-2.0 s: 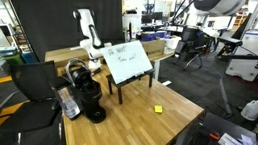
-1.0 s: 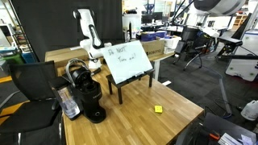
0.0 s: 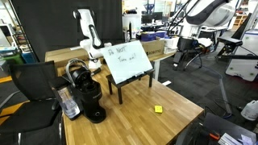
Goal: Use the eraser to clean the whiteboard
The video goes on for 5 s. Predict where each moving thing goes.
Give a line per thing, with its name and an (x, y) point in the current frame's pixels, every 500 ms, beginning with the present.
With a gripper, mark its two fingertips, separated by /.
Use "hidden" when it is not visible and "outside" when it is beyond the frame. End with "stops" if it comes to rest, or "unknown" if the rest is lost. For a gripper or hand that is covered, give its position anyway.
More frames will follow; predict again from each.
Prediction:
gripper: (179, 67)/(175, 70) (177, 73)/(174, 77) (175, 79)/(174, 85) (173, 81)/(174, 88) (172, 81)/(174, 88) (172, 84)/(174, 91) (172, 93)/(176, 101) (170, 96)/(174, 105) (168, 102)/(172, 111) (164, 100)/(168, 110) (160, 101)/(163, 110)

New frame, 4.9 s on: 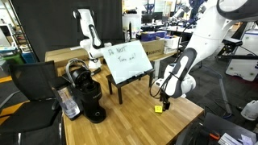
gripper: (160, 101)/(164, 110) (160, 103)/(162, 111) (158, 105)/(160, 114) (157, 105)/(158, 114) (156, 104)/(158, 113) (157, 104)/(158, 113) (157, 104)/(159, 113) (158, 104)/(159, 113) (158, 105)/(159, 113) (158, 106)/(158, 111) (156, 105)/(157, 110)

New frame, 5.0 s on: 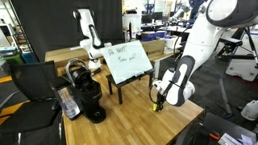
yellow eraser: (156, 108) (154, 102) (151, 97) (149, 92) (148, 86) (147, 78) (147, 69) (145, 63) (143, 62) (140, 63) (138, 63)
gripper: (156, 105)/(157, 110) (155, 103)/(154, 108) (152, 96)/(151, 101) (150, 89)/(148, 94) (149, 84)/(148, 89) (150, 76)/(147, 81) (148, 66)/(145, 69) (147, 61)/(143, 63) (145, 60)/(141, 61) (142, 62)/(138, 64) (139, 60)/(136, 63)

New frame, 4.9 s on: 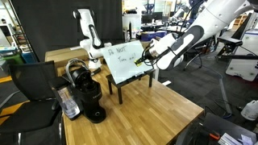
yellow eraser: (138, 63) (136, 64) (135, 64) (135, 64) (135, 64) (135, 64) (134, 61) (132, 60) (131, 58) (130, 57) (124, 60)
gripper: (140, 61)/(136, 63) (137, 61)/(134, 64) (137, 63)/(133, 65) (137, 63)/(133, 65) (137, 63)/(133, 65) (137, 62)/(133, 65) (136, 59)/(132, 61) (134, 58)/(130, 60) (133, 56)/(129, 59) (132, 55)/(129, 58) (126, 58)/(123, 61)

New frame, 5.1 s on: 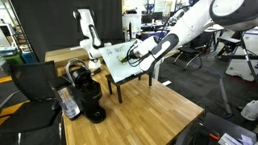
yellow eraser: (123, 61) (120, 62) (118, 61) (118, 55) (120, 54) (120, 57) (119, 61) (118, 62) (121, 56) (128, 53) (131, 55)
gripper: (126, 58)/(122, 61) (122, 60)/(119, 63) (119, 59)/(116, 62) (120, 53)/(116, 56) (122, 53)/(118, 56) (122, 56)/(119, 59) (121, 60)/(117, 63) (120, 60)/(117, 64) (124, 55)/(120, 58) (131, 52)/(127, 54) (133, 52)/(130, 54)

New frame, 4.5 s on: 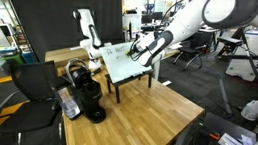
yellow eraser: (129, 53) (131, 56) (134, 58) (134, 59) (130, 59) (127, 59) (124, 56) (122, 53) (120, 50) (119, 51) (119, 52)
gripper: (131, 51)/(127, 54) (134, 52)/(130, 54) (136, 54)/(132, 57) (136, 56)/(132, 59) (131, 56)/(127, 59) (129, 57)/(125, 59) (126, 55)/(122, 57) (125, 52)/(120, 55) (123, 49)/(119, 52) (122, 50)/(118, 53) (121, 52)/(117, 55)

